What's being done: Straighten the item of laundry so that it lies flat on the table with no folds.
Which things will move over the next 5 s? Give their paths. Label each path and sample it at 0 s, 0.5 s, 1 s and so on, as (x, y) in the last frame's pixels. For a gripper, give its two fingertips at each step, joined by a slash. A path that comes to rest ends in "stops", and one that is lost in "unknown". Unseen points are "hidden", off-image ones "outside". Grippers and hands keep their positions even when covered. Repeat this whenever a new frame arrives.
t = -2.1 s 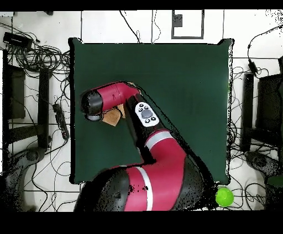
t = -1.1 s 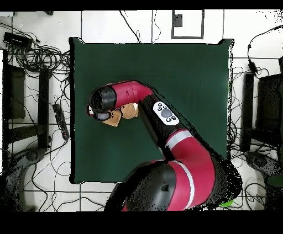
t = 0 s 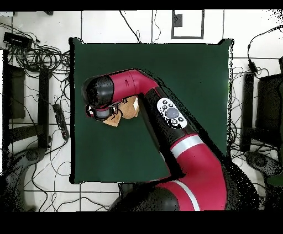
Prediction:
tan towel: (120, 104) (120, 104) (120, 104) (120, 104) (120, 104) (120, 104) (120, 104) (120, 104) (120, 104) (115, 97) (114, 96)
gripper: (97, 115)/(107, 114) (98, 111)/(107, 110) (101, 109)/(110, 108) (107, 111)/(115, 109) (108, 111)/(116, 109) (109, 113)/(117, 111) (112, 122)/(121, 119) (114, 117)/(123, 114) (105, 105)/(113, 103) (89, 92)/(97, 91) (86, 89)/(94, 88)

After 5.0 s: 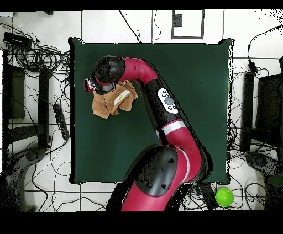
gripper: (86, 89)/(94, 88) (86, 87)/(95, 85) (85, 83)/(94, 81) (87, 83)/(96, 81) (87, 80)/(95, 77) (92, 77)/(99, 72) (97, 77)/(104, 72) (97, 80)/(104, 74) stops

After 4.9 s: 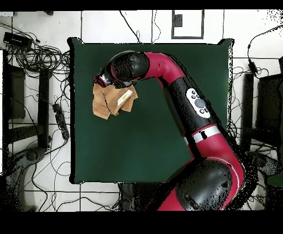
gripper: (97, 81)/(104, 75) (100, 96)/(106, 91) (107, 113)/(113, 107) (125, 124)/(132, 119) (137, 132)/(145, 127) (146, 138)/(155, 134) (151, 142)/(161, 137) (149, 143)/(159, 139) (144, 130)/(153, 126) (143, 122)/(152, 118) (143, 125)/(152, 122)

